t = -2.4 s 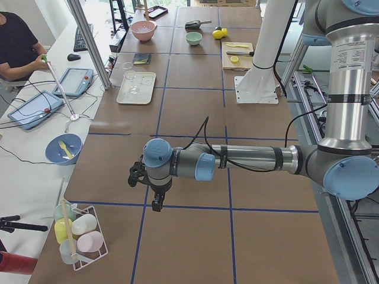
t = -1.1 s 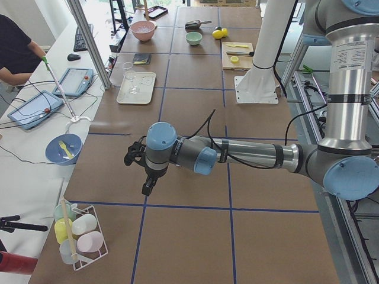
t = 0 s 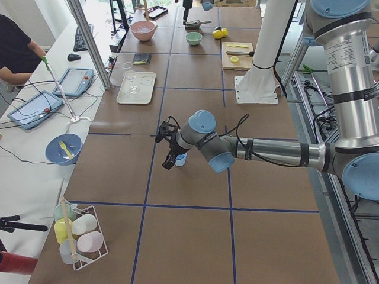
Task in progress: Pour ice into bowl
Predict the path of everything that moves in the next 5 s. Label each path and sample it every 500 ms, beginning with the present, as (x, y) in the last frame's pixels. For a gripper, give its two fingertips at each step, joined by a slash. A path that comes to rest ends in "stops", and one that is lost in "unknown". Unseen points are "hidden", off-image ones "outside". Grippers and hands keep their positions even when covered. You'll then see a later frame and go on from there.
green bowl: (194, 38) (194, 38) (194, 39) (195, 39) (192, 39) (188, 39) (184, 39) (183, 48) (182, 57) (182, 63) (184, 65)
robot's left gripper: (166, 164)/(172, 147) (170, 157)/(176, 141) (172, 157)/(177, 141) (173, 155)/(178, 139) (175, 154)/(180, 139) (187, 156)/(190, 142) (192, 162)/(194, 147) (186, 163)/(187, 149) (182, 162)/(183, 149) (180, 163)/(181, 150) (177, 163)/(178, 150)
robot's right gripper: (187, 27)/(188, 24) (195, 35)/(195, 31) (196, 37)/(196, 33) (196, 37)/(196, 37) (196, 36)/(197, 36) (191, 36)/(191, 36) (185, 40)/(186, 40) (183, 49)/(183, 49) (185, 57)/(185, 57) (187, 61)/(187, 61) (188, 63)/(188, 63)

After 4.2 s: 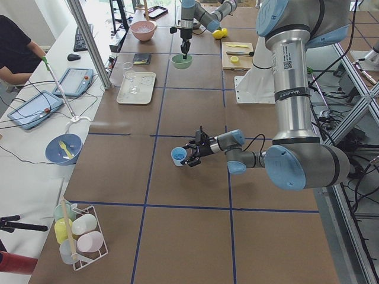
light blue cup: (179, 157) (178, 156) (177, 156) (177, 156) (173, 139) (170, 122) (170, 117) (172, 109) (175, 103) (178, 97) (179, 96)
green bowl: (182, 62) (183, 64) (184, 66) (186, 68) (185, 81) (184, 94) (184, 98) stops
ice cube: (179, 156) (178, 156) (177, 156) (177, 156) (173, 138) (170, 122) hidden hidden hidden hidden hidden
robot's left gripper: (181, 163)/(182, 149) (179, 163)/(180, 150) (176, 164)/(176, 151) (173, 164)/(174, 153) (165, 146)/(167, 138) (165, 128)/(168, 120) (165, 122)/(169, 115) (164, 113)/(168, 106) (170, 105)/(173, 100) (174, 99)/(176, 98) (173, 94)/(175, 98)
robot's right gripper: (186, 60)/(186, 60) (187, 62)/(187, 62) (188, 64)/(188, 63) (189, 66)/(190, 66) (188, 78)/(188, 78) (187, 92)/(187, 92) (185, 95)/(186, 93) (176, 84)/(181, 79) (178, 69)/(182, 65) (180, 59)/(183, 56) (181, 56)/(184, 53)

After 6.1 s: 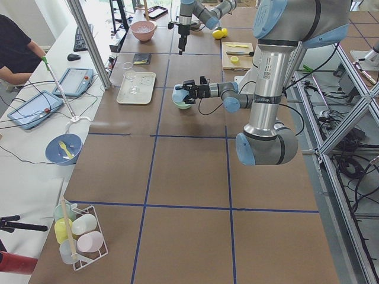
light blue cup: (179, 95) (179, 94) (179, 93) (180, 92) (181, 91) (182, 90) (177, 91) (172, 92) (165, 99) (160, 106) (156, 113)
robot's left gripper: (175, 89)/(176, 99) (175, 88)/(176, 99) (175, 87)/(176, 98) (175, 87)/(176, 98) (175, 84)/(176, 95) (176, 85)/(179, 95) (173, 82)/(178, 92) (165, 88)/(171, 96) (156, 97)/(163, 104) (150, 107)/(158, 111) (147, 116)/(157, 116)
robot's right gripper: (182, 55)/(184, 52) (182, 56)/(184, 52) (182, 56)/(184, 52) (182, 56)/(184, 53) (182, 56)/(184, 53) (182, 57)/(185, 53) (183, 59)/(186, 55) (181, 65)/(184, 61) (178, 80)/(181, 75) (180, 93)/(183, 87) (183, 97)/(186, 91)

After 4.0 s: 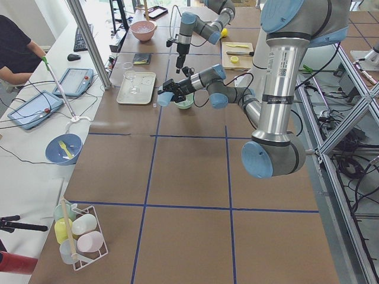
light blue cup: (165, 98) (161, 105) (156, 113) (155, 121) (156, 131) (158, 142) (162, 150) (172, 154) (176, 158) (179, 160) (180, 161)
green bowl: (184, 101) (184, 101) (185, 102) (184, 97) (182, 86) (181, 76) (180, 65) (183, 55) (185, 48) (186, 43) (189, 39)
robot's left gripper: (156, 96)/(163, 104) (150, 106)/(158, 111) (147, 115)/(157, 115) (146, 121)/(155, 119) (149, 135)/(156, 130) (152, 150)/(157, 141) (159, 157)/(163, 147) (169, 162)/(172, 152) (172, 165)/(175, 154) (175, 170)/(178, 157) (179, 166)/(184, 152)
robot's right gripper: (178, 78)/(181, 73) (180, 92)/(183, 86) (183, 97)/(186, 90) (185, 96)/(185, 94) (182, 92)/(182, 92) (181, 77)/(181, 76) (182, 61)/(182, 61) (185, 51)/(185, 51) (186, 45)/(186, 45) (186, 40)/(186, 40) (186, 34)/(186, 34)

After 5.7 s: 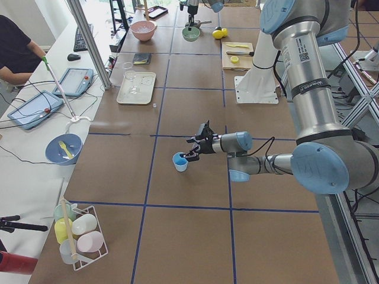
robot's left gripper: (180, 155)/(186, 142) (177, 148)/(185, 136) (175, 144)/(182, 131) (172, 137)/(180, 125) (156, 131)/(165, 121) (144, 131)/(156, 121) (145, 159)/(157, 144) (163, 199)/(171, 179) (166, 200)/(172, 180) stops
robot's right gripper: (191, 31)/(191, 31) (193, 32)/(193, 32) (193, 33)/(192, 32) (193, 28)/(192, 24) (193, 15)/(191, 10) (197, 4)/outside stops

